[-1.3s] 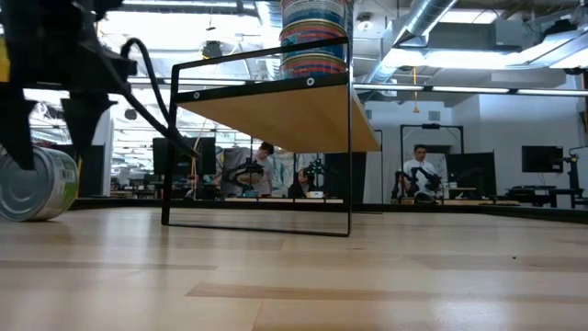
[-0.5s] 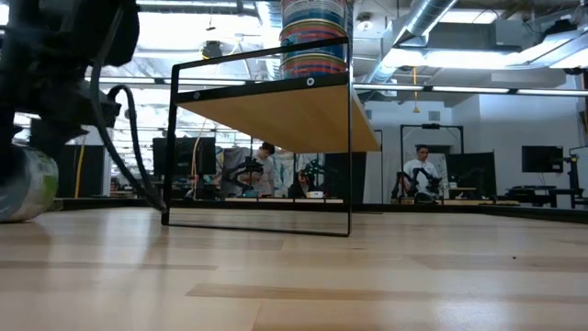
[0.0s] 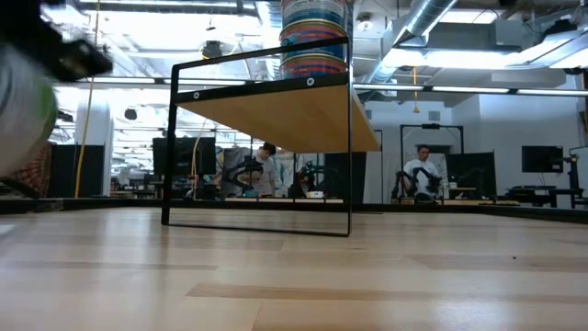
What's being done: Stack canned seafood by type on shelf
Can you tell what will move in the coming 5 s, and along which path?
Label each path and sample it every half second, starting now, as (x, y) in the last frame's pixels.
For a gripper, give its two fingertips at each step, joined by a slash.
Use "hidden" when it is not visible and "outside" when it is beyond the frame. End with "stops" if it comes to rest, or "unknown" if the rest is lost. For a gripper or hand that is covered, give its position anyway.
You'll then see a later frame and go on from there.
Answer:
green-labelled seafood can: (4, 112) hidden hidden hidden hidden hidden (427, 1) (426, 19) (379, 49) (350, 76) (351, 88)
robot's left gripper: (5, 131)/outside outside outside outside outside outside outside outside outside outside outside
robot's right gripper: outside outside outside outside outside outside outside outside/(442, 12) (382, 30)/(388, 45) (347, 70)/(351, 85) (346, 78)/(355, 99)

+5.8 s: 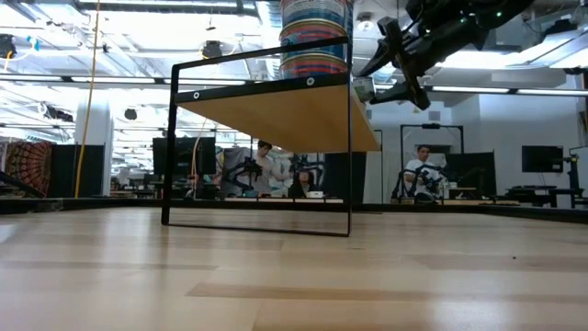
robot's left gripper: outside outside outside outside outside (177, 8)/outside (162, 52)/(150, 33) (163, 73)/(157, 61) (164, 85)/(160, 76) (162, 99)/(159, 92) (150, 146)/(147, 143)
robot's right gripper: (356, 77)/(368, 101) (356, 81)/(369, 104) (354, 78)/(367, 102) (369, 77)/(381, 99) (409, 57)/(412, 84) (452, 24)/(443, 58) outside/(466, 27) (476, 5)/(463, 34) (436, 35)/(421, 66) (435, 46)/(422, 72) (454, 51)/(437, 70)

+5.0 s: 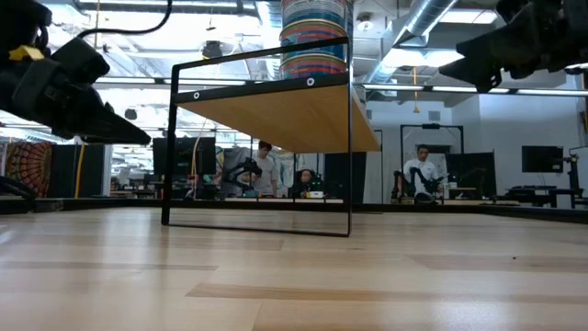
robot's left gripper: (150, 146)/(147, 143) (149, 149)/(146, 147) (149, 149)/(145, 147) (149, 149)/(145, 147) (149, 149)/(145, 147) (149, 149)/(145, 147) (151, 135)/(148, 131) (152, 114)/(149, 108) stops
robot's right gripper: (454, 51)/(437, 70) (462, 80)/(444, 92) (471, 106)/(452, 116) (480, 129)/(459, 135) (480, 130)/(459, 135) (480, 129)/(459, 135) (481, 131)/(460, 137) (481, 131)/(460, 137) (481, 132)/(460, 137) (481, 132)/(460, 137) (484, 127)/(463, 133)

